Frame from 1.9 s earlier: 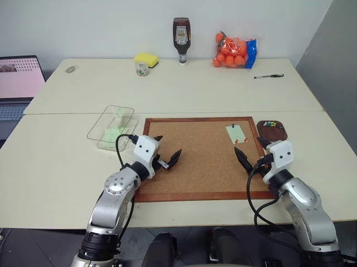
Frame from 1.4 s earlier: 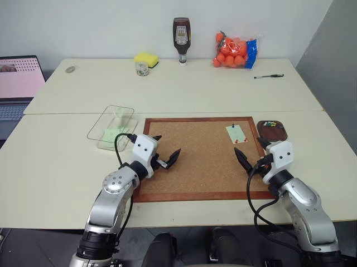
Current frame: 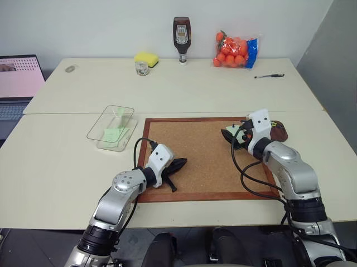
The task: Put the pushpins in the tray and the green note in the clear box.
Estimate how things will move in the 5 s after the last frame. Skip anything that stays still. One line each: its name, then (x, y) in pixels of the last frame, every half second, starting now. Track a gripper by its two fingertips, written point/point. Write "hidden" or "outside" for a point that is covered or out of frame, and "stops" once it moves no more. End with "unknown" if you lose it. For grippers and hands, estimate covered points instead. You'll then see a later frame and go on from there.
blue pushpin: (233, 126) hidden hidden hidden hidden hidden hidden hidden (266, 126) stops
right gripper: (221, 129)/(240, 121) (225, 127)/(237, 121) (230, 125)/(235, 123) (232, 125)/(235, 124) (233, 121)/(235, 120) (240, 115)/(242, 114) (256, 122)/(258, 120) (260, 130)/(266, 128) (255, 140)/(263, 137) (244, 145)/(252, 142) (248, 138)/(253, 136)

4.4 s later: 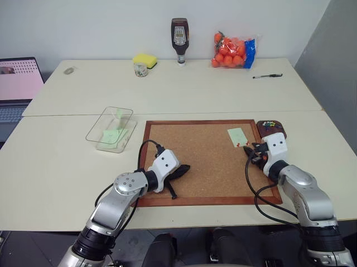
red pushpin: (247, 143) hidden hidden hidden hidden hidden hidden (275, 132) (275, 132) hidden hidden
green note: (238, 137) (237, 137) (237, 137) (237, 137) (237, 137) (237, 137) (237, 137) (237, 137) (237, 137) (240, 134) (244, 127)
right gripper: (243, 146)/(252, 143) (247, 140)/(253, 137) (251, 133)/(255, 131) (258, 128)/(259, 126) (272, 130)/(274, 129) (270, 130)/(276, 127) (248, 138)/(257, 135) (236, 142)/(245, 138) (235, 142)/(241, 139) (238, 135)/(241, 133) (242, 122)/(244, 121)

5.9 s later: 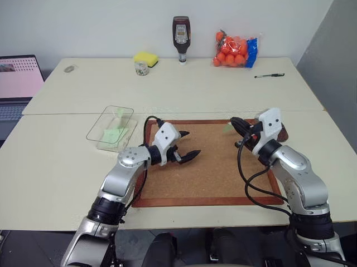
green note: (233, 126) (221, 130) (217, 132) (216, 131) (213, 131) (209, 131) (206, 129) (195, 123) (156, 113) (114, 113) (111, 119)
left gripper: (190, 132)/(201, 150) (205, 125)/(216, 144) (213, 126)/(220, 138) (214, 130)/(218, 134) (212, 133)/(213, 134) (207, 133)/(208, 134) (203, 132)/(204, 133) (195, 124)/(196, 125) (159, 113)/(161, 114) (115, 115)/(117, 116) (102, 117)/(114, 118)
right gripper: (230, 118)/(232, 117) (219, 122)/(221, 121) (215, 124)/(217, 123) (214, 124)/(216, 123) (221, 119)/(223, 118) (246, 119)/(248, 118) (268, 129)/(271, 127) (260, 127)/(268, 122) (225, 128)/(232, 119) (180, 130)/(185, 119) (176, 128)/(181, 117)

